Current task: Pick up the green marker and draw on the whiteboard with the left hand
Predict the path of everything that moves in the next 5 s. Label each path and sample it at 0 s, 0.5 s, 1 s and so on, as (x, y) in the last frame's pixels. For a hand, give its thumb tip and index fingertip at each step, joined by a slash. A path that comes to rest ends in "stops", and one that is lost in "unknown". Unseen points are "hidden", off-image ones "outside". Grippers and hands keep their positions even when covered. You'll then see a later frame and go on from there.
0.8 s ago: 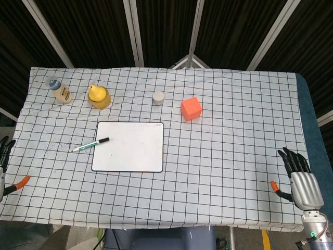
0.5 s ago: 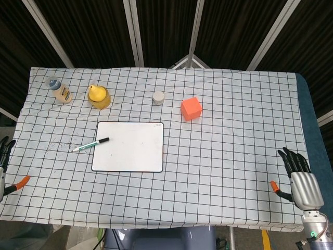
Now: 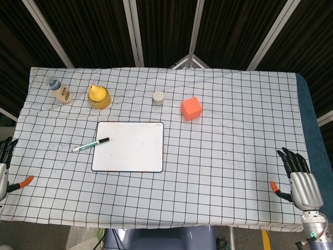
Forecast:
green marker with black cap: (91, 145) (91, 145) (91, 145) (91, 145) (91, 145) (92, 145) (100, 141) (126, 140) (145, 141) (150, 143) (150, 143)
left robot hand: (33, 176)/(18, 139) (54, 155)/(48, 135) (77, 146)/(76, 135) (86, 146)/(85, 138) (91, 147)/(90, 140) (92, 147)/(90, 142) (99, 143)/(98, 139) (125, 143)/(124, 138) (144, 144)/(143, 139) (149, 146)/(148, 141) (149, 146)/(148, 141)

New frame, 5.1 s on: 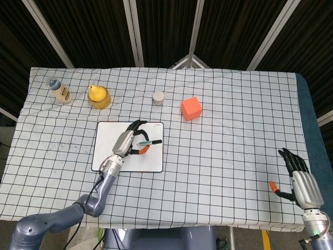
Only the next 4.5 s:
green marker with black cap: (149, 143) (135, 136) (127, 129) (140, 139) (143, 141) (144, 141) (142, 143) (134, 152) (118, 145) (93, 139)
left robot hand: (149, 145)/(148, 141) (134, 139)/(133, 134) (127, 132)/(126, 127) (140, 142)/(138, 137) (143, 143)/(142, 139) (144, 143)/(143, 139) (141, 146)/(140, 141) (133, 154)/(132, 149) (117, 147)/(116, 142) (87, 141)/(88, 135)

